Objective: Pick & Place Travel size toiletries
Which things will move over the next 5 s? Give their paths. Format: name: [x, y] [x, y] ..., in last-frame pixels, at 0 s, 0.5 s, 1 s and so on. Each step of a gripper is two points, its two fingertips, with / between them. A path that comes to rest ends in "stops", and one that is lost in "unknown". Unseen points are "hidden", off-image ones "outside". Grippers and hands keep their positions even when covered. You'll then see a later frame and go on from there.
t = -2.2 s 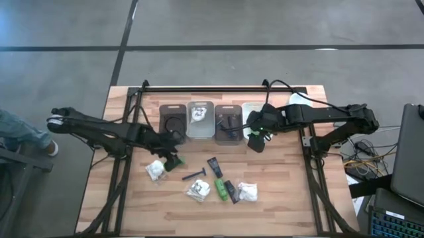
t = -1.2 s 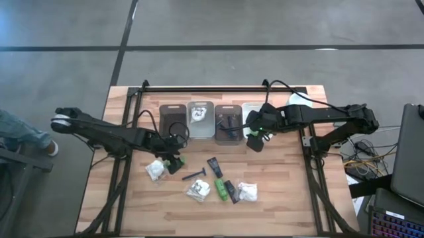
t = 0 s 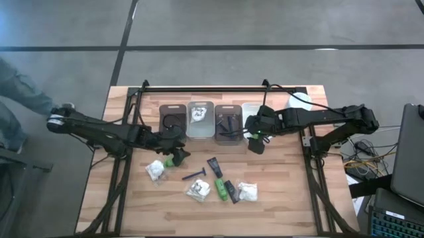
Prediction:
robot's left gripper: [185, 145]/[191, 152] [173, 157]/[180, 162] [172, 152]/[173, 164] [171, 155]/[174, 165] [173, 155]/[175, 166] [177, 151]/[179, 162] [174, 155]/[176, 167] [172, 158]/[175, 169] [174, 161]/[176, 169] [174, 163]/[176, 169] [180, 161]/[181, 168]
robot's right gripper: [248, 138]/[252, 124] [245, 142]/[248, 130] [235, 132]/[240, 122] [233, 132]/[240, 122] [236, 135]/[244, 122] [236, 135]/[244, 122] [236, 135]/[244, 122] [237, 135]/[244, 123] [235, 133]/[242, 121] [234, 132]/[242, 121] [233, 136]/[238, 126]

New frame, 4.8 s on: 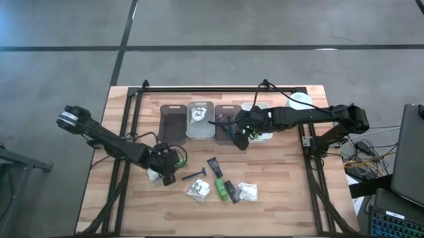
green travel bottle: [176, 163] [178, 159] [189, 129] [199, 122] [202, 122] [203, 122] [203, 122] [205, 120] [212, 116] hidden hidden
robot's left gripper: [177, 163]/[179, 169] [178, 153]/[179, 160] [186, 124]/[188, 131] [196, 116]/[198, 123] [199, 116]/[201, 124] [199, 116]/[201, 124] [198, 117]/[201, 124] [198, 116]/[201, 125] [183, 115]/[188, 126] [172, 114]/[179, 124] [172, 116]/[178, 126]
robot's right gripper: [234, 135]/[241, 124] [225, 134]/[230, 124] [213, 127]/[218, 119] [207, 125]/[213, 119] [204, 124]/[209, 119] [204, 124]/[209, 121] [204, 124]/[208, 121] [204, 123]/[207, 121] [223, 117]/[225, 116] [260, 109]/[264, 107] [256, 116]/[260, 113]

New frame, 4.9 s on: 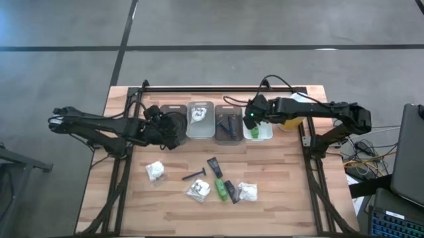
robot's left gripper: [172, 116]/[178, 126] [172, 116]/[178, 126] [164, 141]/[167, 151] [160, 169]/[158, 179] [169, 164]/[168, 175] [169, 162]/[168, 173] [159, 160]/[161, 171] [158, 160]/[158, 171] [157, 154]/[157, 164] stops
robot's right gripper: [256, 113]/[260, 111] [254, 127]/[262, 121] [243, 131]/[252, 121] [242, 132]/[252, 122] [240, 142]/[248, 133] [233, 155]/[241, 148] [221, 165]/[231, 158] [214, 170]/[227, 163] [215, 175]/[225, 168] [216, 176]/[223, 171] [216, 174]/[219, 171]

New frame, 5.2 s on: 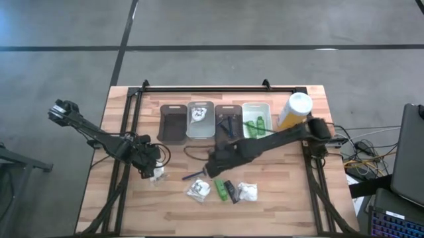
dark navy tube: hidden hidden [217, 121] [208, 143] [198, 151] [199, 153] [199, 153] [198, 152] [195, 149] [180, 139] [173, 131]
robot's left gripper: [156, 154]/[158, 164] [161, 153]/[163, 164] [160, 152]/[163, 161] [169, 144]/[170, 155] [186, 145]/[184, 155] [190, 142]/[188, 151] [198, 144]/[196, 152] [199, 146]/[198, 148] [196, 145]/[196, 146] [174, 137]/[174, 137] [174, 138]/[174, 138]
robot's right gripper: [218, 166]/[222, 164] [248, 135]/[254, 135] [235, 125]/[239, 124] [213, 152]/[216, 150] [205, 160]/[207, 157] [206, 162]/[208, 160] [205, 162]/[207, 159] [204, 159]/[207, 157] [202, 158]/[206, 154] [205, 132]/[215, 127] [208, 123]/[218, 118]

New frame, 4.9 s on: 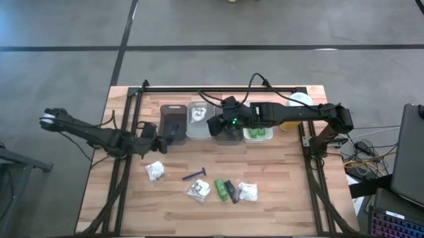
dark navy tube: [173, 132] [172, 126] [170, 122] [170, 124] stops
robot's left gripper: [172, 139]/[172, 139] [174, 130]/[174, 130] [172, 126]/[173, 126] [172, 128]/[175, 126] [177, 125]/[180, 125] [181, 133]/[182, 135] [181, 139]/[181, 142] [179, 145]/[180, 148] stops
robot's right gripper: [208, 122]/[218, 117] [209, 124]/[218, 120] [209, 124]/[218, 120] [208, 125]/[219, 120] [211, 131]/[222, 125] [219, 148]/[231, 142] [224, 173]/[236, 167] [226, 186]/[237, 179] [222, 192]/[231, 184] [226, 196]/[234, 186] [228, 198]/[233, 187]

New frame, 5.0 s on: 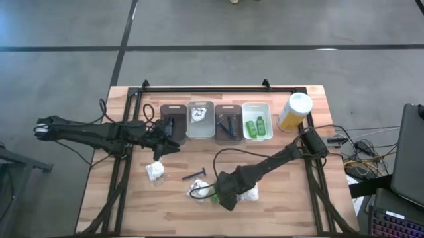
dark navy tube: hidden hidden hidden [208, 167] [208, 168] [209, 169] [209, 171] [208, 167] [208, 164] [207, 161] [179, 140]
robot's left gripper: [179, 145]/[180, 148] [179, 145]/[179, 149] [180, 146]/[178, 153] [186, 154]/[184, 159] [197, 156]/[192, 164] [207, 159]/[203, 167] [210, 164]/[205, 171] [209, 165]/[205, 171] [209, 164]/[206, 169] [202, 151]/[200, 156] [170, 110]/[173, 115]
robot's right gripper: [228, 198]/[233, 187] [227, 194]/[230, 190] [218, 177]/[219, 175] [208, 170]/[209, 168] [208, 174]/[209, 172] [210, 174]/[210, 172] [211, 174]/[211, 172] [210, 174]/[211, 172] [210, 174]/[212, 169] [216, 164]/[221, 155] [227, 142]/[237, 133]

